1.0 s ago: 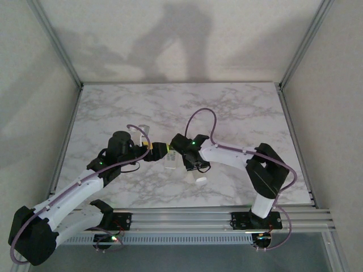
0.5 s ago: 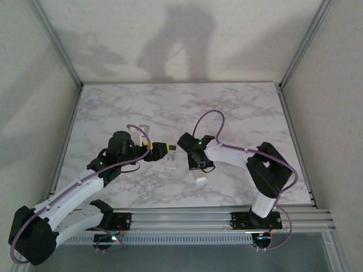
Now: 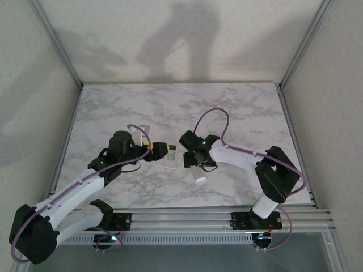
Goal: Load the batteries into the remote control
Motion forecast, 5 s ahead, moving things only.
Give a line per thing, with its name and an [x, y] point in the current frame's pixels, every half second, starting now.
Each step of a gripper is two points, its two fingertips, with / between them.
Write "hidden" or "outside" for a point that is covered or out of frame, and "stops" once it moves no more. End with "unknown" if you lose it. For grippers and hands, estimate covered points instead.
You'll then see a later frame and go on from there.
long white remote control: [196, 167] [193, 165] [188, 158] [184, 157] [180, 156] [176, 149] [184, 144] [198, 150] [201, 151] stops
robot's left gripper: [154, 144]/[167, 145] [153, 145]/[167, 144] [170, 140]/[178, 136] [180, 137]/[181, 136] [171, 136]/[173, 134] [167, 139]/[169, 137] [138, 121]/[153, 110] [116, 142]/[133, 137] [105, 147]/[126, 140] [90, 146]/[111, 137] [93, 141]/[112, 134]
robot's right gripper: [190, 163]/[207, 162] [194, 168]/[200, 167] [183, 166]/[189, 164] [183, 167]/[189, 165] [181, 164]/[196, 153] [185, 162]/[189, 159] [191, 146]/[195, 146] [195, 155]/[199, 156] [192, 156]/[202, 158] [228, 131]/[248, 137] [245, 135]/[264, 139]

